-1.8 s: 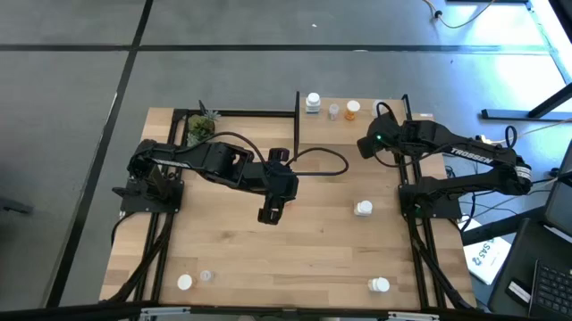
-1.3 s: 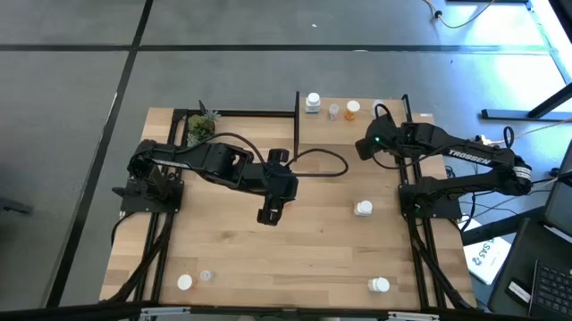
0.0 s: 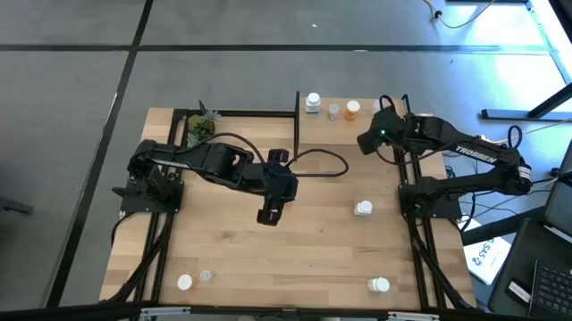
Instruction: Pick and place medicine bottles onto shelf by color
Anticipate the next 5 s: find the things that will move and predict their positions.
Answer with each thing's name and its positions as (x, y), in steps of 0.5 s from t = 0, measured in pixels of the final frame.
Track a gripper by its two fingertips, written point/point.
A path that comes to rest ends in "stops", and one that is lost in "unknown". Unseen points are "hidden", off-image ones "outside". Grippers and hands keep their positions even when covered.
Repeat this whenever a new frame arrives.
robot's left gripper: (296, 185)/(294, 198) (293, 186)/(291, 199) (293, 186)/(291, 199) (293, 185)/(291, 199) (293, 185)/(291, 199) (293, 185)/(291, 198) (293, 185)/(291, 198) (293, 185)/(291, 198) (290, 185)/(288, 198) (275, 183)/(276, 195) (257, 200)/(261, 213)
robot's right gripper: (369, 131)/(382, 125) (369, 156)/(374, 149) (372, 152)/(372, 151) (373, 148)/(373, 147) (373, 146)/(374, 145) (367, 153)/(367, 153) (371, 149)/(371, 149) (373, 145)/(373, 145) (367, 155)/(367, 155) (367, 169)/(368, 168) (367, 184)/(367, 184)

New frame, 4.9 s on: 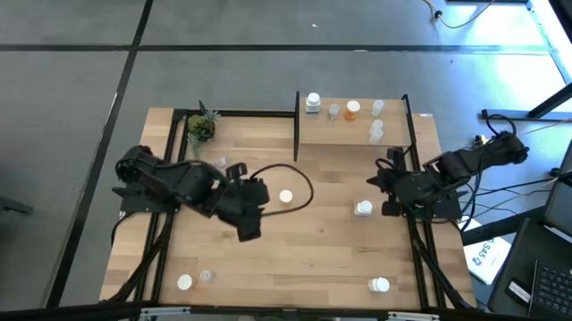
robot's left gripper: (261, 196)/(264, 208) (248, 216)/(253, 228) (243, 226)/(247, 238) (237, 235)/(240, 248) (230, 240)/(234, 253) (232, 236)/(235, 249) (233, 236)/(236, 249) (230, 236)/(234, 249) (226, 229)/(230, 241) (226, 211)/(231, 222) (221, 193)/(226, 204)
robot's right gripper: (367, 182)/(367, 182) (371, 196)/(371, 196) (371, 223)/(371, 221) (369, 228)/(366, 218) (363, 237)/(357, 219) (366, 235)/(361, 218) (358, 236)/(353, 219) (328, 230)/(323, 214) (301, 219)/(295, 203) (295, 207)/(291, 192) (293, 204)/(289, 189)

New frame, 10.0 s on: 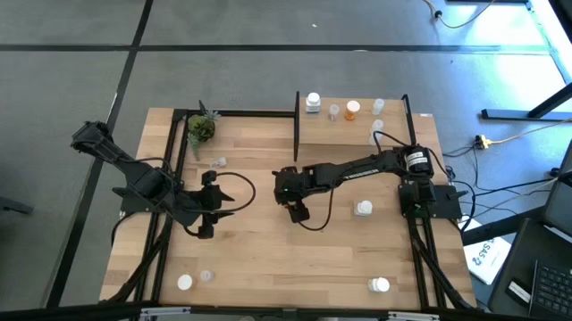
orange bottle with white cap: hidden hidden hidden hidden hidden hidden (349, 142) (350, 127) (350, 124) hidden hidden
robot's right gripper: (285, 207)/(282, 191) (285, 207)/(282, 196) (285, 209)/(282, 198) (285, 210)/(282, 198) (306, 194)/(305, 181) (332, 176)/(334, 163) (345, 147)/(350, 136) (345, 132)/(352, 122) (345, 127)/(352, 118) stops

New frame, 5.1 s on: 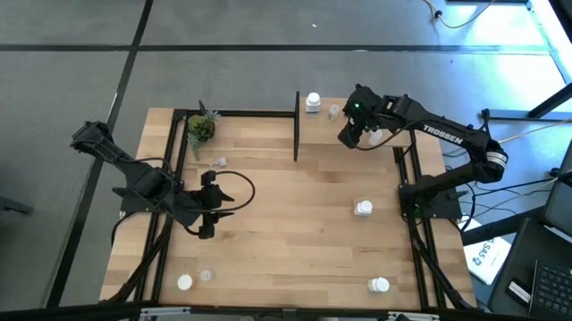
robot's right gripper: (346, 126)/(354, 118) (347, 126)/(354, 117) (347, 126)/(354, 117) (347, 125)/(354, 117) (345, 126)/(352, 117) (345, 130)/(353, 119) (343, 125)/(352, 113) (347, 123)/(355, 111) (353, 145)/(354, 142) (346, 143)/(346, 143) (349, 137)/(349, 136)

